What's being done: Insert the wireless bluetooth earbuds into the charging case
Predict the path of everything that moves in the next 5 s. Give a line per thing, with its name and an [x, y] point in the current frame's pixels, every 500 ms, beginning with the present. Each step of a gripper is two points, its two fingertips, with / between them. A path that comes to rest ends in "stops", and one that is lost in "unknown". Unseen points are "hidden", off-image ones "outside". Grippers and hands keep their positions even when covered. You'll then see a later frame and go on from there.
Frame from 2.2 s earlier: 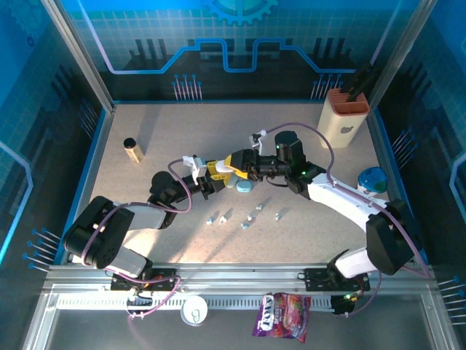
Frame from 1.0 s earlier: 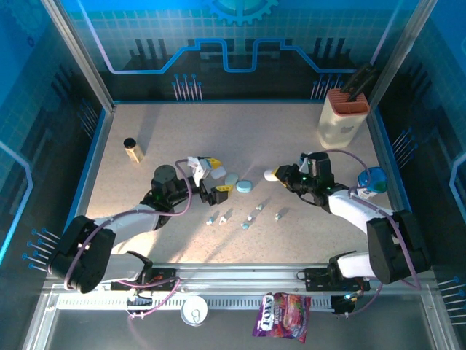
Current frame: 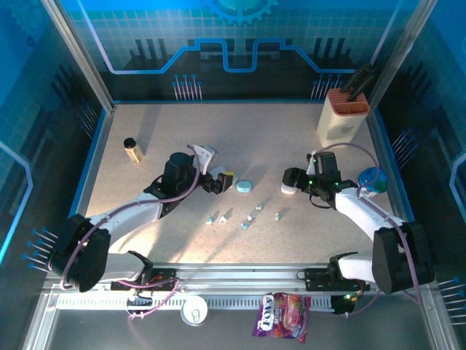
light blue charging case: [244, 187] [244, 187] hidden hidden hidden [241, 181] [236, 181] [234, 183] [235, 183] [237, 181] [242, 175]
robot's left gripper: [213, 160]/[232, 174] [171, 171]/[190, 164] [164, 173]/[183, 165] [164, 173]/[183, 165] [166, 175]/[185, 167] [187, 177]/[202, 173] [215, 185]/[224, 183] [228, 182]/[234, 180] [231, 183]/[236, 181] [233, 183]/[236, 182] [236, 169]/[238, 171]
robot's right gripper: [286, 177]/[302, 182] [251, 185]/[264, 169] [243, 191]/[250, 175] [243, 191]/[247, 181] [245, 192]/[247, 185] [242, 184]/[244, 176] [238, 187]/[240, 180] [236, 189]/[238, 182] [237, 189]/[239, 182] [238, 188]/[241, 180] [241, 183]/[252, 166]

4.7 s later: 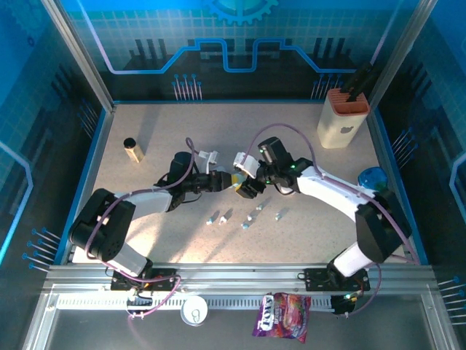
light blue charging case: [238, 180] [244, 171] [250, 168] [255, 173] [257, 176] [259, 173] [263, 164] [266, 156] [263, 153] stops
robot's left gripper: [234, 180]/[237, 180] [237, 165]/[239, 168] [246, 169]/[248, 174] [251, 173]/[253, 178] [254, 177]/[256, 181] [252, 174]/[257, 187] [245, 172]/[258, 193] [234, 165]/[254, 187] [248, 163]/[265, 179] [259, 154]/[269, 166] [261, 155]/[269, 163]
robot's right gripper: [238, 189]/[244, 173] [246, 170]/[261, 162] [257, 163]/[268, 171] [261, 161]/[267, 172] [258, 168]/[262, 175] [261, 170]/[262, 172] [268, 161]/[269, 163] [273, 150]/[274, 152] [270, 147]/[270, 149] stops

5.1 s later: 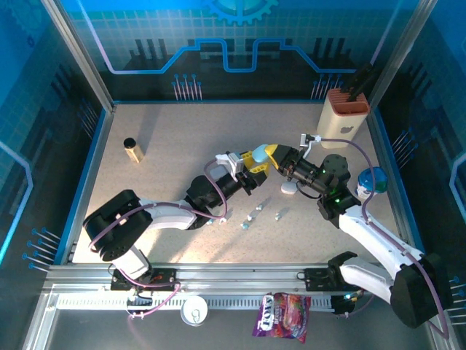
light blue charging case: [261, 154] [261, 154] [260, 154] [260, 154] [260, 154] [260, 156] [258, 162] [256, 171] [257, 177] stops
robot's left gripper: [261, 155]/[269, 163] [261, 155]/[268, 162] [261, 155]/[268, 162] [260, 154]/[268, 163] [260, 154]/[268, 163] [261, 155]/[267, 162] [258, 164]/[262, 170] [256, 172]/[259, 179] [257, 178]/[259, 185] stops
robot's right gripper: [268, 148]/[268, 150] [268, 149]/[268, 151] [267, 149]/[267, 151] [267, 150]/[267, 152] [267, 150]/[267, 152] [267, 150]/[267, 152] [277, 147]/[280, 155] [272, 167]/[285, 156] [263, 184]/[274, 164] [263, 175]/[277, 156] [264, 165]/[278, 150]

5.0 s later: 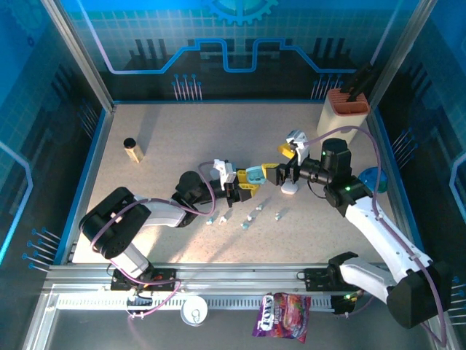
light blue charging case: [256, 175] [256, 175] [256, 174] [245, 169] [228, 159] [214, 152] [204, 147] [194, 139] stops
robot's left gripper: [257, 177]/[259, 185] [257, 177]/[259, 185] [257, 179]/[259, 186] [249, 174]/[251, 181] [226, 162]/[230, 168] [218, 157]/[222, 164] [206, 151]/[211, 157] [197, 143]/[202, 149] stops
robot's right gripper: [264, 165]/[278, 150] [269, 171]/[283, 156] [262, 167]/[277, 155] [272, 170]/[287, 162] [264, 204]/[277, 204] [248, 227]/[259, 230] [227, 219]/[237, 220] [208, 223]/[217, 224] [206, 221]/[216, 222] [203, 217]/[214, 218] [207, 222]/[219, 222]

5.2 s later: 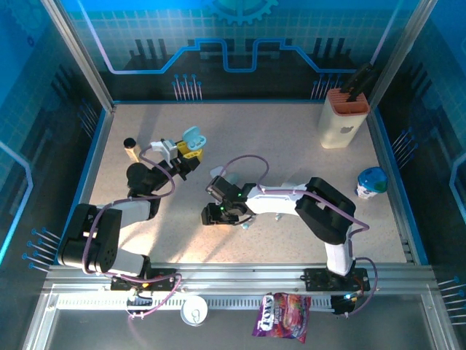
light blue charging case: [194, 139] [193, 137] [193, 137] [193, 137] [195, 138] [215, 149] [236, 160] [249, 167] [254, 171] stops
robot's left gripper: [197, 143]/[201, 148] [196, 142]/[201, 148] [196, 142]/[201, 148] [195, 142]/[200, 147] [196, 142]/[201, 147] [217, 154]/[221, 160] [238, 164]/[242, 171] [250, 170]/[254, 177] [255, 175]/[258, 182] stops
robot's right gripper: [206, 222]/[218, 221] [205, 221]/[214, 221] [205, 221]/[210, 221] [205, 220]/[209, 220] [225, 216]/[228, 216] [260, 204]/[264, 204] [266, 191]/[271, 191] [260, 170]/[264, 170] [255, 171]/[259, 171] [254, 175]/[258, 175] [249, 176]/[260, 175]

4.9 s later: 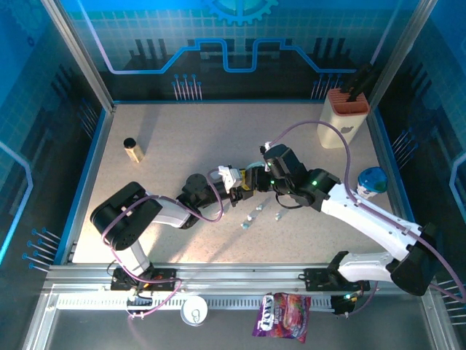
light blue charging case: [256, 173] [252, 168] [233, 158] [230, 156] [230, 156] [229, 157] [229, 161] [234, 182] stops
light blue earbud: hidden [249, 174] [231, 163] [228, 161] [228, 161] [227, 162] [226, 167] [231, 187] stops
light blue earbud: [245, 225] [245, 225] [245, 225] hidden hidden [240, 225] hidden [259, 189] [249, 182] [242, 184] [241, 184]
robot's left gripper: [256, 176]/[259, 183] [251, 171]/[255, 178] [232, 161]/[237, 167] [231, 159]/[235, 166] [231, 160]/[235, 167] [230, 161]/[234, 167] [229, 164]/[233, 172] [233, 184]/[236, 192] stops
robot's right gripper: [249, 176]/[259, 175] [265, 178]/[277, 178] [258, 219]/[269, 222] [241, 227]/[252, 230] [241, 224]/[247, 227] [240, 223]/[243, 224] [254, 216]/[257, 216] [263, 188]/[265, 187] [253, 181]/[255, 179] [242, 182]/[243, 179] [244, 185]/[246, 182]

